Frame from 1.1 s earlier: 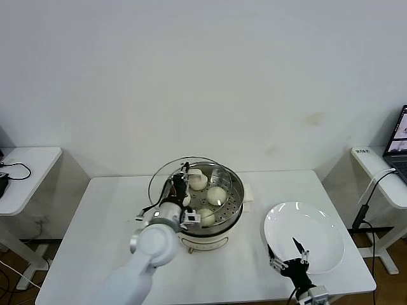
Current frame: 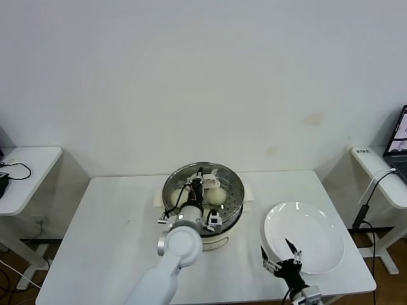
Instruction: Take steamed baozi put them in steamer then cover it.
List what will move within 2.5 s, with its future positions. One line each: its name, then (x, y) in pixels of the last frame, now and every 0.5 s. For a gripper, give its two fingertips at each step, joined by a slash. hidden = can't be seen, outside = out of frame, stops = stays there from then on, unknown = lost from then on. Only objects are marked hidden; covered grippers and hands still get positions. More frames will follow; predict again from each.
robot's left gripper: (201, 167)/(202, 169) (203, 168)/(203, 170) (205, 169)/(205, 172) (204, 165)/(206, 179) (192, 169)/(200, 188) (114, 197)/(143, 210)

